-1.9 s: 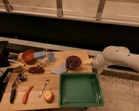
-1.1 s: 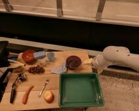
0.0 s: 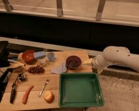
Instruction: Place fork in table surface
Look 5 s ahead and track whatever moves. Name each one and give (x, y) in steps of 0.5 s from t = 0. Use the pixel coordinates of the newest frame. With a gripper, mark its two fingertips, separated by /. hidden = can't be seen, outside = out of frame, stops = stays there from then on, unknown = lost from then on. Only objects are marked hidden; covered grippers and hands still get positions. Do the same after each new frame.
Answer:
robot's right gripper: (85, 64)/(99, 72) (80, 64)/(95, 70) (70, 64)/(85, 68) (52, 70)/(68, 71) (43, 75)/(60, 73) (41, 75)/(57, 73) (37, 77)/(53, 74) (35, 80)/(50, 76) (35, 79)/(51, 76) (37, 79)/(52, 77) (37, 80)/(52, 78)

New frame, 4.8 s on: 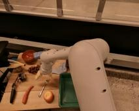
silver metal fork: (44, 88) (44, 88) (44, 88) (44, 88) (44, 88) (44, 88) (42, 89) (42, 88) (42, 81) (42, 79) (41, 80)
robot's right gripper: (37, 79)/(52, 77) (37, 80)/(51, 77) (38, 80)/(52, 77) (39, 81)/(53, 78) (39, 81)/(53, 78) (42, 81)/(51, 80) (46, 80)/(47, 80) (46, 79)/(47, 79) (45, 74)/(46, 74) (45, 67)/(46, 67) (44, 67)/(45, 67)

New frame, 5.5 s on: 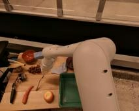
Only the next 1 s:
silver metal fork: (41, 81) (40, 84) (40, 87)
robot's right gripper: (45, 73)/(45, 73) (44, 78)/(46, 77) (41, 79)/(50, 79)

